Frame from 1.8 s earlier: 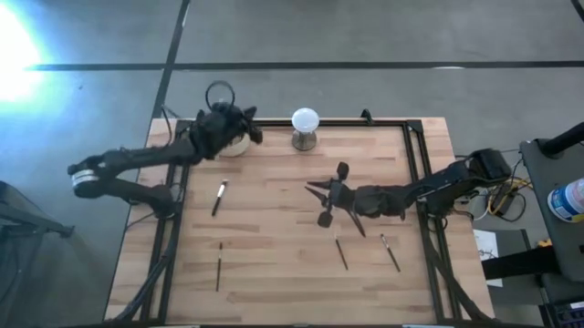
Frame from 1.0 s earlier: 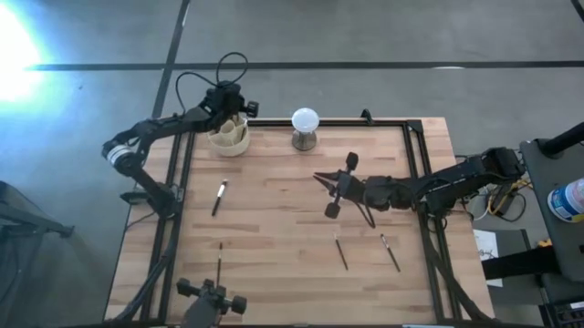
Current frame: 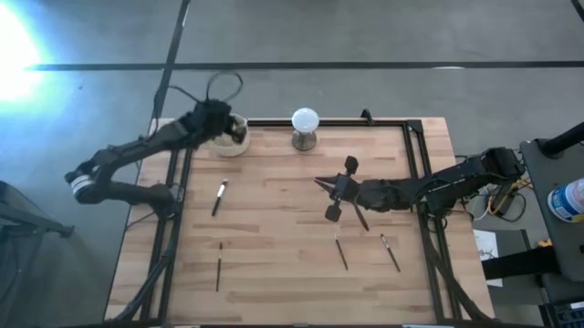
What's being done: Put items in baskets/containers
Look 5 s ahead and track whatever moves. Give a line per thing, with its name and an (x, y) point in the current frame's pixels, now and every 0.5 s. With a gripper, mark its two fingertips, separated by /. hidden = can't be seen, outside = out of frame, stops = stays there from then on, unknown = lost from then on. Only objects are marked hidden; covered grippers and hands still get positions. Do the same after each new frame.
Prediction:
thick black and silver brush: (219, 198) (219, 198) (219, 198) (220, 198) (227, 190) (235, 177) (245, 146) (241, 130) hidden hidden (242, 130)
robot's left gripper: (230, 117)/(231, 118) (234, 166)/(234, 166) (224, 176)/(230, 180) (219, 180)/(225, 184) (225, 183)/(225, 183) (243, 159)/(243, 159) (245, 121)/(245, 121) (236, 100)/(236, 100) (242, 113)/(242, 113) (237, 118)/(241, 120) (260, 157)/(260, 157)

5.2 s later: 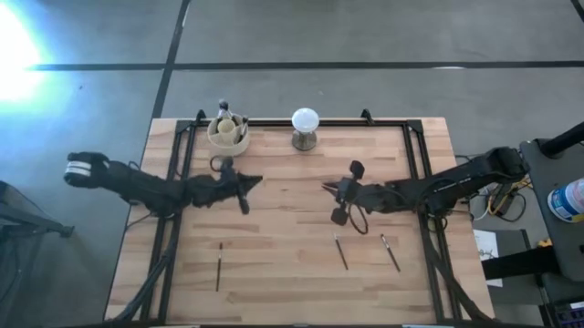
thin black brush with pale tip: (340, 251) (340, 251) (340, 251) (340, 251) (343, 250) (345, 249) hidden (318, 214) (312, 218) (305, 222) (300, 225)
robot's left gripper: (262, 176)/(262, 176) (260, 186)/(260, 186) (265, 190)/(265, 190) (266, 192)/(266, 192) (266, 192)/(266, 192) (266, 192)/(266, 192) (273, 196)/(273, 196) (284, 197)/(285, 205) (292, 209)/(292, 218) (300, 215)/(299, 224) (305, 218)/(305, 227)
robot's right gripper: (323, 186)/(323, 185) (347, 209)/(348, 208) (347, 230)/(350, 227) (332, 234)/(336, 230) (332, 237)/(335, 234) (333, 239)/(335, 236) (327, 235)/(327, 235) (311, 217)/(311, 217) (320, 208)/(320, 208) (309, 218)/(309, 218) (299, 224)/(299, 224)

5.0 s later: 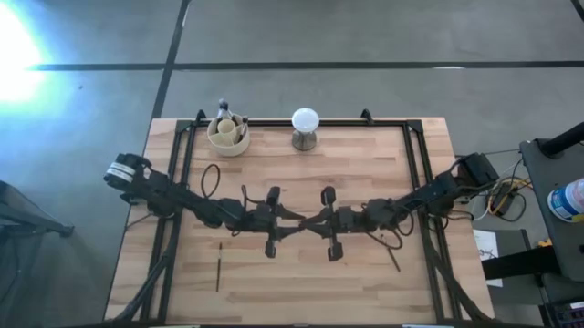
thin black brush with pale tip: (300, 225) (297, 214) (275, 150) hidden hidden hidden hidden (243, 132) stops
robot's left gripper: (305, 218)/(305, 227) (300, 210)/(301, 211) (277, 146)/(278, 147) (243, 106)/(244, 106) (241, 114)/(241, 114) (241, 117)/(244, 118) (258, 138)/(259, 139) (275, 199)/(275, 199) (279, 209)/(279, 209) stops
robot's right gripper: (299, 224)/(299, 224) (300, 219)/(300, 216) (306, 209)/(306, 205) (315, 201)/(315, 201) (315, 201)/(315, 201) (315, 202)/(315, 202) (330, 198)/(330, 198) (363, 206)/(363, 205) (378, 232)/(381, 228) (379, 238)/(382, 235) (376, 238)/(376, 238)

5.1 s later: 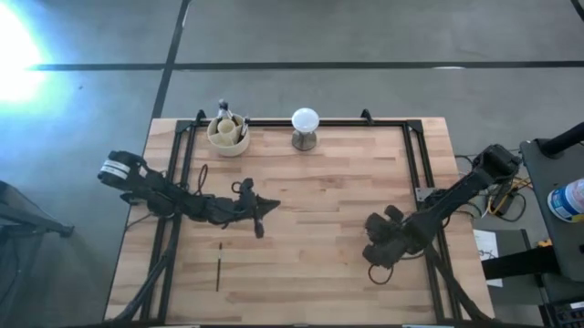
slim brush with silver band: hidden hidden hidden (303, 220) (297, 204) (277, 154) hidden hidden hidden hidden (233, 119)
robot's left gripper: (280, 203)/(280, 203) (293, 212)/(292, 219) (303, 213)/(303, 220) (309, 215)/(309, 222) (305, 206)/(306, 207) (271, 139)/(271, 139) (240, 100)/(240, 101) (235, 105)/(235, 106) (234, 109)/(237, 110) (231, 126)/(232, 127) (239, 187)/(239, 187)
robot's right gripper: (369, 235)/(369, 235) (323, 217)/(323, 217) (307, 218)/(307, 218) (304, 218)/(304, 218) (304, 213)/(304, 212) (306, 210)/(307, 207) stops

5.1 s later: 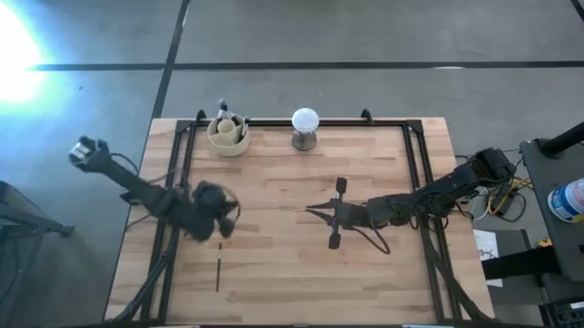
long thin black brush: (219, 267) (219, 267) (219, 267) (219, 267) (219, 267) (219, 267) (222, 261) (232, 228) (245, 185) (249, 147) (241, 114)
robot's left gripper: (238, 200)/(238, 200) (232, 236)/(232, 236) (215, 250)/(219, 253) (217, 246)/(222, 249) (223, 245)/(227, 248) (225, 246)/(230, 248) (227, 246)/(227, 246) (238, 226)/(238, 226) (240, 173)/(240, 173) (258, 144)/(258, 144) (237, 104)/(237, 104)

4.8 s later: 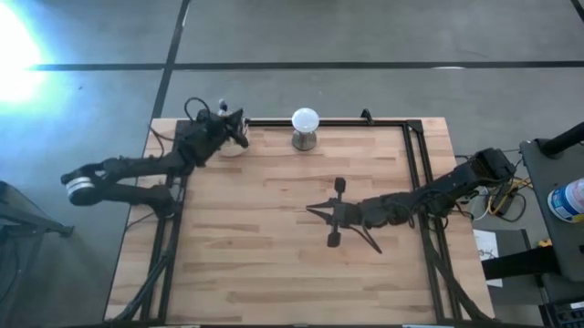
robot's left gripper: (243, 113)/(243, 113) (242, 105)/(242, 105) (248, 110)/(248, 110) (244, 114)/(247, 115) (250, 151)/(251, 152) (255, 181)/(255, 181) (248, 185)/(248, 185) (242, 186)/(242, 186) (235, 186)/(235, 186) stops
robot's right gripper: (306, 208)/(307, 208) (304, 194)/(304, 193) (304, 194)/(304, 193) (304, 194)/(304, 193) (307, 194)/(307, 194) (339, 188)/(339, 188) (366, 181)/(366, 180) (373, 179)/(373, 178) (378, 178)/(378, 177) (372, 181)/(372, 180) (371, 174)/(371, 174)

